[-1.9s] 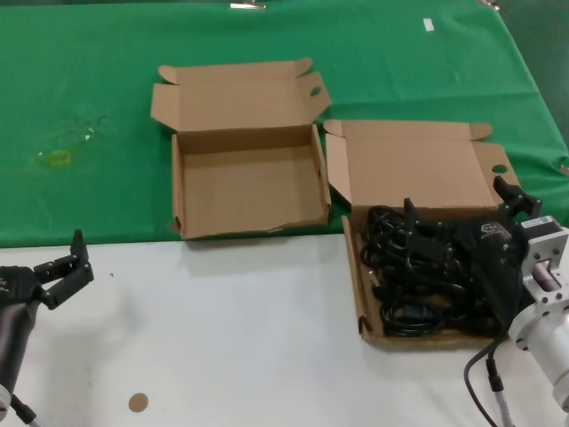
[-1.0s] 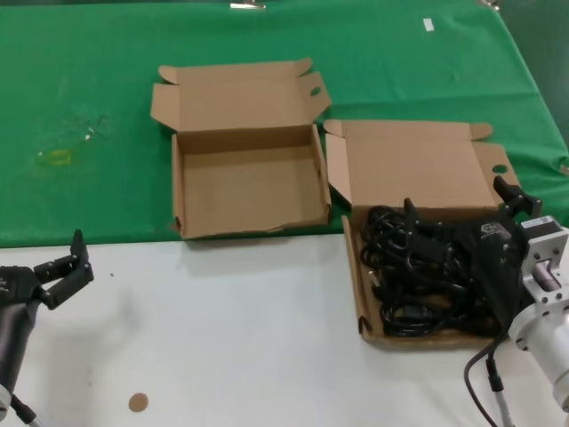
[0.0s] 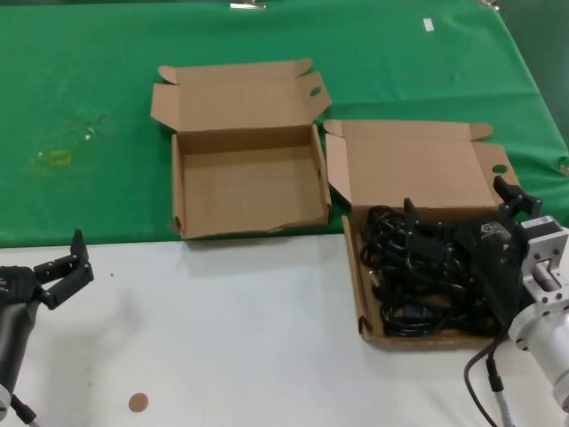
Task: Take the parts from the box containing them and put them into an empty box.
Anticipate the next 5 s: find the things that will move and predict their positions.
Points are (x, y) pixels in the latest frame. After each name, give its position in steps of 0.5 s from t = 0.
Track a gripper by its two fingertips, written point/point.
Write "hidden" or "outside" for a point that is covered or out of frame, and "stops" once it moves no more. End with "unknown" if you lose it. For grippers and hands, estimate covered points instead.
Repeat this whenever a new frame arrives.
robot's left gripper: outside/(81, 232) outside/(81, 232) outside/(81, 232) outside/(81, 232) outside/(81, 232) outside/(81, 232) outside/(81, 232) outside/(80, 231) outside/(70, 226) (10, 225)/(57, 222) (27, 222)/(41, 221)
robot's right gripper: (412, 205)/(497, 184) (412, 205)/(497, 184) (412, 205)/(497, 184) (412, 205)/(497, 184) (412, 205)/(497, 184) (412, 205)/(497, 184) (412, 205)/(497, 184) (412, 205)/(497, 184) (412, 207)/(498, 185) (410, 215)/(495, 186) (436, 235)/(513, 187)

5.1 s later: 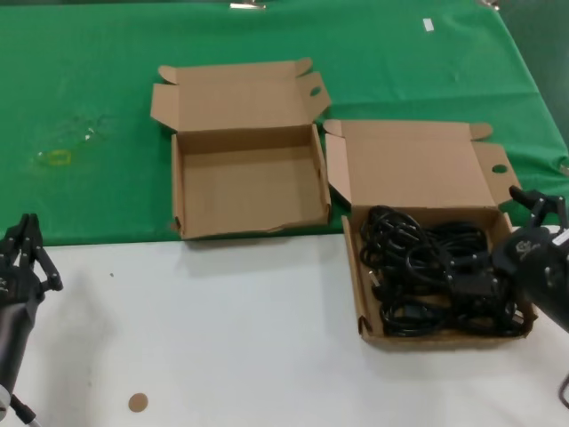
black bundled power cord: (446, 267) (446, 267) (446, 267) (446, 267) (444, 269) (442, 261) (423, 238) (361, 198) (300, 162) (266, 148) (254, 141)
robot's right gripper: (439, 245)/(513, 194) (447, 306)/(503, 237) (444, 322)/(489, 252) (444, 306)/(475, 256) (445, 292)/(462, 265) (449, 277)/(456, 265) (437, 249)/(444, 238) (377, 206)/(383, 194) (315, 177)/(320, 166) (277, 159)/(282, 148) (263, 151)/(269, 140)

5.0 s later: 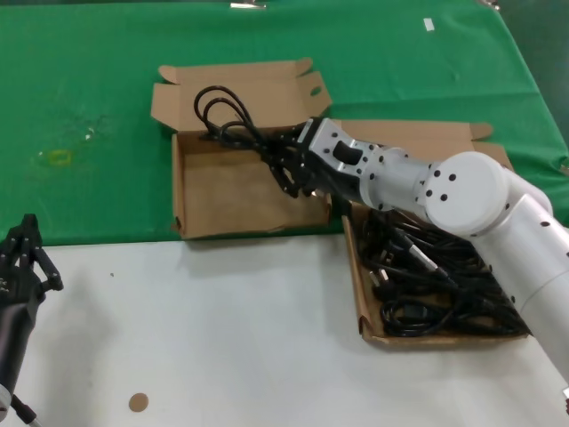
black bundled power cord: (254, 141) (255, 169) (255, 175) stops
robot's left gripper: (31, 221)/(37, 221) (31, 221)/(37, 221) (31, 221)/(37, 221) (29, 221)/(40, 221) (13, 224)/(54, 222) outside/(68, 225) outside/(77, 230) outside/(81, 232) stops
robot's right gripper: (263, 151)/(269, 140) (262, 157)/(269, 142) (260, 161)/(277, 129) (259, 174)/(293, 122) (271, 184)/(326, 125) (298, 186)/(366, 136) (338, 190)/(414, 152) (385, 198)/(468, 174) (402, 202)/(487, 182) stops

